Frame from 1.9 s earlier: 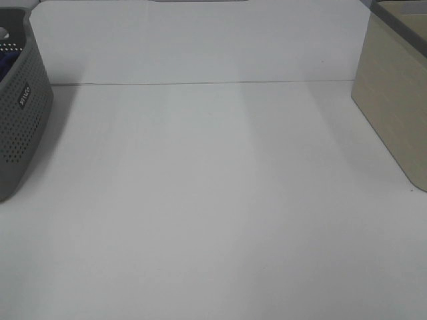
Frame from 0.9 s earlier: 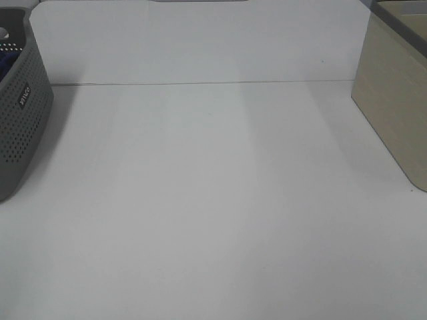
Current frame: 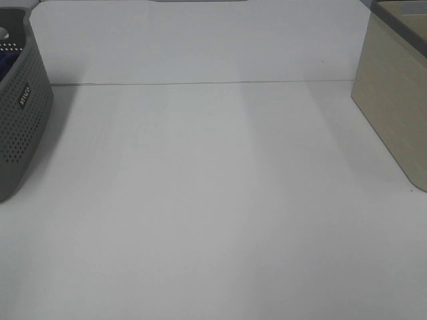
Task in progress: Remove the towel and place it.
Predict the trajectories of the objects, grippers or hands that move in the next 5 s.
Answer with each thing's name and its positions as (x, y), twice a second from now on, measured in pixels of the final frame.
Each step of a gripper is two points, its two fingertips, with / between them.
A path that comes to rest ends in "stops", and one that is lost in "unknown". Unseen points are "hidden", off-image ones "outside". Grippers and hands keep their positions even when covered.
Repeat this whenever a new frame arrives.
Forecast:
blue towel: (7, 65) (7, 65) (7, 65) (7, 65) (7, 65) (7, 65) (7, 65) (7, 65) (6, 62) (6, 56) (11, 45)

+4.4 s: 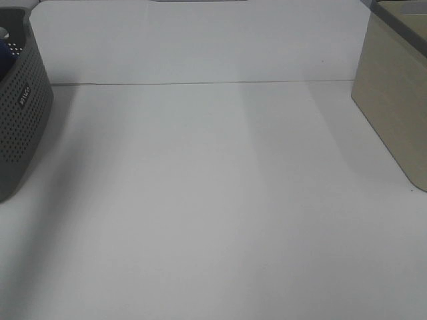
blue towel: (5, 59) (10, 48) (42, 37) (65, 42) (77, 45) (77, 45) (79, 45) (88, 43) (135, 54) (190, 68) (219, 74)
right gripper: outside outside (328, 127)/(351, 84) (236, 96)/(255, 66) (158, 71)/(174, 50) (127, 60)/(143, 44) (114, 50)/(125, 41) (136, 43)/(138, 38) outside outside outside

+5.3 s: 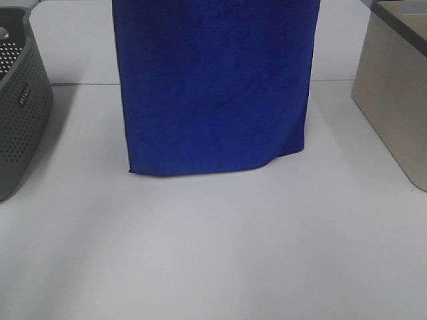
blue towel: (215, 83) (209, 63) (217, 49) (216, 48) (224, 47) (226, 54) (220, 67) (221, 113) (225, 172) (229, 220) (227, 232)
right gripper: outside outside outside outside outside outside outside outside outside (399, 272)/(394, 261) (407, 311)/(398, 300)

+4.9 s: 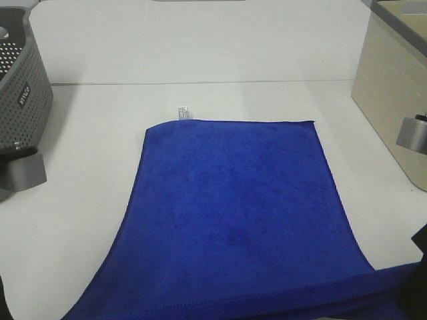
blue towel: (229, 232) (216, 233) (220, 231) stops
left gripper: outside outside outside outside (45, 184)/(62, 174) (69, 141)/(97, 140) (89, 125)/(121, 125) (107, 131)/(136, 128) (125, 137)/(150, 131) (133, 137)/(157, 131) (135, 137)/(160, 131)
right gripper: (404, 310)/(398, 299) (424, 319)/(399, 306) (424, 319)/(392, 308) (404, 234)/(363, 226) (381, 169)/(339, 159) (352, 132)/(321, 116) (338, 119)/(311, 102) (336, 126)/(310, 113) (335, 134)/(309, 125) (334, 141)/(308, 133) (332, 140)/(307, 132)

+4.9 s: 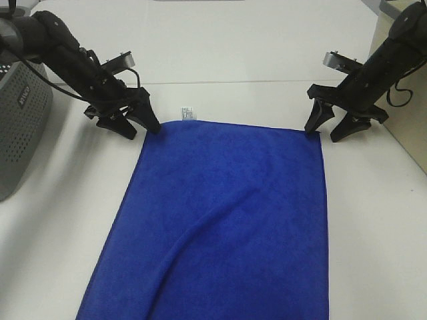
blue towel: (220, 231) (220, 231) (221, 231) (218, 226) (217, 212) (216, 209) (214, 207) (213, 208) (213, 211) stops
left gripper: (133, 137)/(157, 131) (147, 137)/(174, 131) (177, 137)/(181, 134) (169, 121)/(172, 118) (164, 94)/(167, 91) (165, 86)/(168, 83) (165, 82)/(169, 78) (166, 85)/(169, 81) (166, 89)/(169, 85) (164, 90)/(168, 85) (137, 71)/(151, 72)
right gripper: (334, 140)/(308, 132) (324, 140)/(300, 130) (298, 141)/(296, 137) (295, 134)/(292, 130) (282, 83)/(279, 78) (275, 72)/(272, 66) (271, 70)/(267, 63) (269, 73)/(266, 66) (267, 81)/(265, 75) (267, 87)/(264, 82) (288, 71)/(276, 67)

